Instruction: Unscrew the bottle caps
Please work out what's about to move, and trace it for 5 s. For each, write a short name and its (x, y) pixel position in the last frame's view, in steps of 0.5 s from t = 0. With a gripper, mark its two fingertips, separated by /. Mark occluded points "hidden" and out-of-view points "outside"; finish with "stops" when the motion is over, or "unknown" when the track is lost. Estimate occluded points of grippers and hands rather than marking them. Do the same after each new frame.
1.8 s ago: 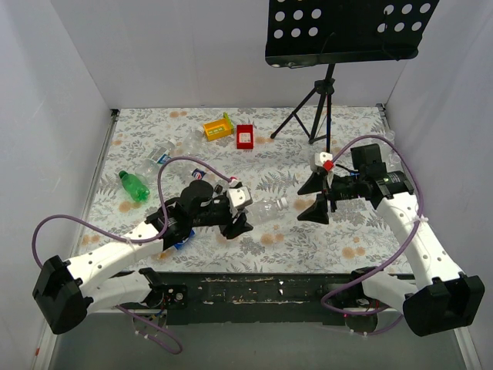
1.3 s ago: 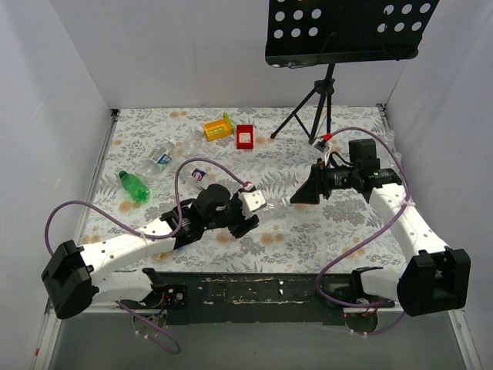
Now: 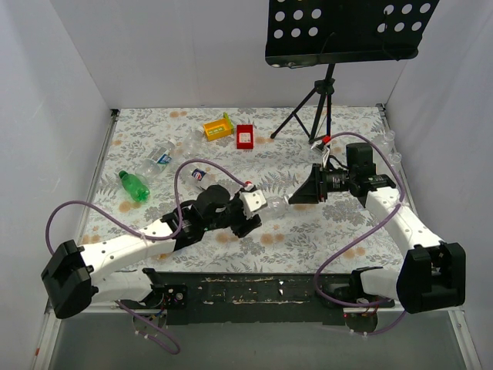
clear unlabeled plastic bottle: (263, 208) (258, 209) (253, 209) (249, 210) (247, 211) (246, 212) (249, 216) (255, 214) (272, 221) (276, 220) (276, 219)
white bottle cap: (287, 200) hidden hidden hidden hidden hidden hidden hidden (361, 206) stops
robot's left gripper: (255, 209)/(261, 222) (254, 224)/(256, 236) (248, 221)/(251, 234) (239, 210)/(244, 224) (235, 212)/(240, 226) (237, 213)/(242, 226) (240, 217)/(244, 231) (249, 218)/(252, 231) (265, 224)/(268, 237) (269, 222)/(272, 235) (269, 221)/(272, 233)
robot's right gripper: (288, 200)/(289, 198) (291, 214)/(289, 206) (299, 201)/(300, 193) (339, 206)/(344, 201) (359, 209)/(366, 206) (357, 209)/(365, 206) (351, 202)/(364, 194) (324, 212)/(330, 186) (304, 222)/(300, 197) (297, 222)/(293, 203) (296, 218)/(293, 205)

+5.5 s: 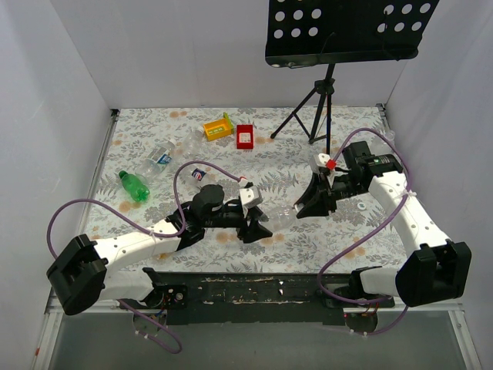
clear unlabeled plastic bottle: (277, 219) (285, 215) (342, 203) (371, 200) (387, 201) (388, 200) (390, 197) (390, 195) stops
robot's left gripper: (269, 220)/(273, 232) (257, 200)/(269, 228) (234, 197)/(250, 224) stops
robot's right gripper: (295, 213)/(294, 207) (306, 210)/(306, 203) (358, 199)/(363, 193) (387, 192)/(394, 186) (399, 194)/(406, 190) (398, 191)/(404, 187) (399, 185)/(406, 181) (398, 183)/(408, 177) (396, 182)/(411, 173) (397, 178)/(416, 167) (400, 158)/(421, 144)

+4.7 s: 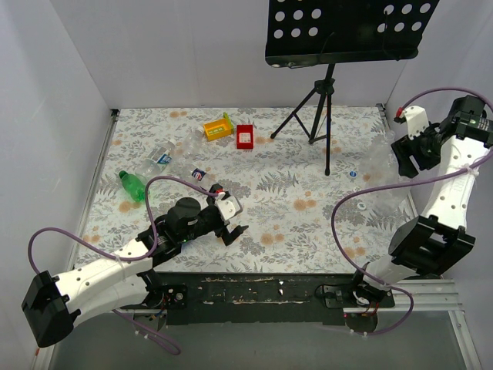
small Pepsi bottle with black cap: (201, 177) (201, 177) hidden hidden hidden hidden (201, 177) (201, 177) (202, 179) (218, 183) (235, 188)
robot's left gripper: (234, 198)/(249, 226) (232, 198)/(248, 223) (223, 180)/(246, 194) (206, 207)/(232, 212) (189, 207)/(213, 221) (186, 175)/(212, 178) (183, 176)/(202, 158) (190, 188)/(205, 169) (196, 188)/(204, 175) (207, 187)/(214, 177) (232, 190)/(241, 180)
robot's right gripper: (400, 173)/(419, 160) (395, 152)/(416, 137) (318, 186)/(323, 164) (293, 223)/(292, 203) (291, 228)/(289, 207) (291, 227)/(289, 207) (293, 227)/(291, 206) (293, 226)/(292, 205) (293, 226)/(292, 204) (289, 222)/(287, 203) (259, 202)/(269, 190)

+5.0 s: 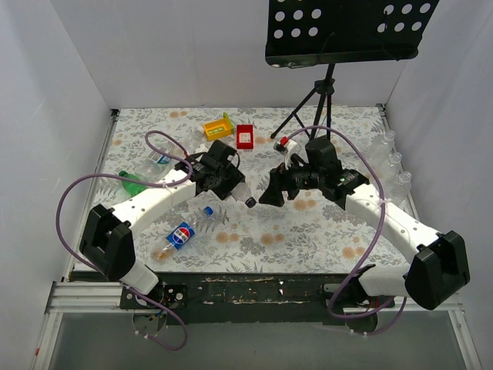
small Pepsi bottle with black cap: (236, 188) (240, 191) (242, 191) (251, 199) (260, 210) (266, 217) (266, 217) (265, 216) (263, 214) (259, 214) (260, 210)
robot's left gripper: (233, 190)/(242, 181) (237, 194)/(246, 184) (240, 192)/(249, 182) (226, 190)/(245, 170) (230, 188)/(242, 216) (259, 203)/(259, 235) (259, 209)/(260, 227) (260, 214)/(263, 228) (260, 216)/(262, 227) (251, 216)/(256, 227) (253, 211)/(258, 223)
robot's right gripper: (259, 200)/(269, 189) (252, 207)/(263, 201) (252, 207)/(255, 206) (267, 203)/(271, 198) (286, 217)/(286, 211) (287, 227)/(286, 221) (284, 227)/(283, 222) (286, 221)/(284, 215) (284, 214)/(282, 202) (282, 206)/(286, 195) (276, 201)/(280, 198)

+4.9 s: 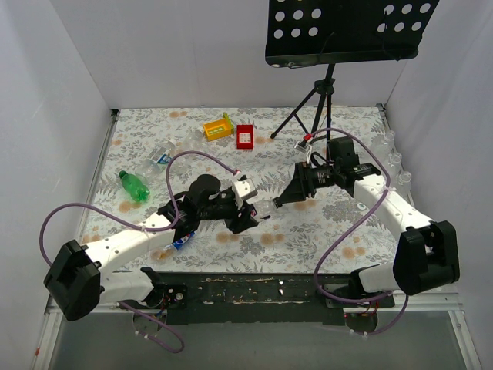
small Pepsi bottle with black cap: (260, 210) (260, 210) (254, 217) (250, 204) (255, 207) (262, 209) (265, 209) (262, 211) (259, 213) (255, 201) (259, 204)
robot's left gripper: (253, 211)/(258, 223) (254, 211)/(259, 223) (252, 222)/(251, 229) (245, 205)/(248, 216) (247, 205)/(253, 219) (253, 206)/(260, 220) (259, 205)/(265, 218) (259, 207)/(265, 221) (257, 218)/(257, 227) (246, 201)/(250, 212) (250, 203)/(256, 216)
robot's right gripper: (277, 201)/(281, 198) (277, 202)/(277, 202) (275, 211)/(273, 206) (285, 211)/(283, 186) (296, 198)/(300, 184) (286, 199)/(289, 197) (282, 201)/(284, 201) (284, 204)/(284, 202) (281, 212)/(279, 204) (289, 209)/(290, 186) (284, 198)/(290, 194)

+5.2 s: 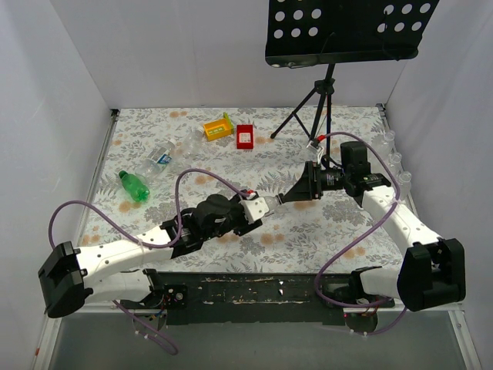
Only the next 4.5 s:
small Pepsi bottle with black cap: (261, 206) (262, 205) (262, 207) (260, 211) (253, 207) (251, 202) (258, 204) (265, 206) (269, 209) (265, 207)
robot's left gripper: (253, 202)/(259, 216) (255, 201)/(262, 215) (255, 205)/(261, 219) (254, 213)/(255, 223) (246, 207)/(248, 217) (244, 202)/(249, 216) (247, 201)/(254, 215) (255, 201)/(261, 215) stops
robot's right gripper: (282, 198)/(287, 197) (281, 196)/(282, 197) (282, 202)/(282, 199) (284, 208)/(282, 200) (291, 213)/(289, 190) (292, 208)/(292, 183) (295, 200)/(299, 182) (287, 196)/(291, 194) (283, 196)/(284, 196) (283, 199)/(284, 199)

